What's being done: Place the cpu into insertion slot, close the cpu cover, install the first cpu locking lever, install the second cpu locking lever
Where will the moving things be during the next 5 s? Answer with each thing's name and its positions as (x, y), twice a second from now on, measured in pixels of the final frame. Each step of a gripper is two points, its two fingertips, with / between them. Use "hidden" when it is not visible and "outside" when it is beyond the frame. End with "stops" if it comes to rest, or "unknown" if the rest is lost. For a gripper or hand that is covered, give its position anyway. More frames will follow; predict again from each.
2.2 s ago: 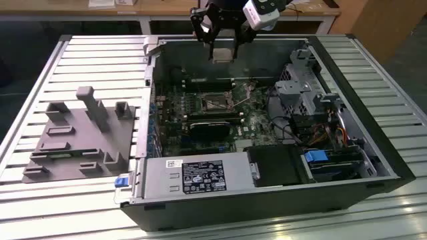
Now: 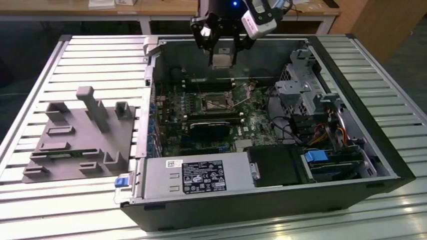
silver square CPU: (222, 61) (221, 64) (221, 67) (221, 71) (221, 73) (221, 75) (220, 77) (220, 79) stops
gripper: (231, 68)/(212, 68) (230, 71)/(212, 71) (230, 73)/(212, 74) (229, 76)/(211, 76) (229, 79)/(211, 79) (229, 82)/(211, 82) (229, 83)/(211, 83) (229, 85)/(212, 84) (230, 86)/(212, 84) stops

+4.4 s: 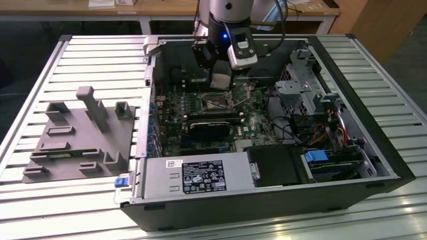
gripper: (230, 88)/(213, 84) (230, 89)/(213, 85) (230, 90)/(214, 85) (230, 91)/(215, 85) (230, 92)/(216, 85) (230, 93)/(217, 85) (230, 94)/(217, 85) (230, 95)/(218, 86) stops

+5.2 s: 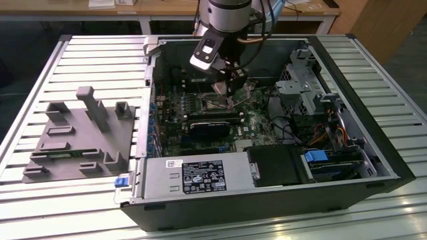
gripper: (229, 99)/(222, 87) (229, 100)/(223, 88) (228, 101)/(223, 88) (227, 102)/(223, 89) (225, 102)/(222, 89) (224, 103)/(221, 91) (223, 105)/(220, 92) stops

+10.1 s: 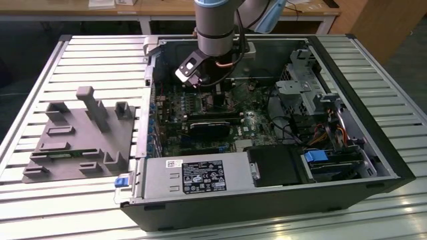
gripper: (217, 111)/(216, 100) (217, 111)/(216, 100) (218, 112)/(216, 99) (218, 112)/(216, 98) (218, 110)/(216, 96) (218, 109)/(216, 96) (218, 108)/(216, 97) (217, 106)/(216, 99) (217, 103)/(217, 103) (217, 102)/(217, 102) (217, 99)/(217, 99)

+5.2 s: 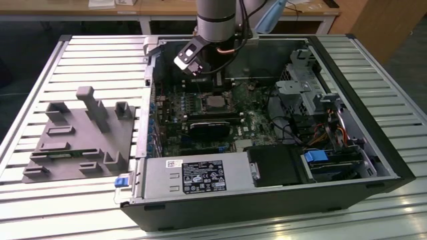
gripper: (217, 98)/(217, 98) (218, 95)/(218, 95) (218, 94)/(218, 94) (218, 94)/(218, 94) (218, 94)/(218, 94) (218, 93)/(218, 93) (218, 91)/(218, 91) (218, 89)/(218, 89) (218, 89)/(218, 89) (220, 89)/(220, 89) (223, 89)/(223, 89)

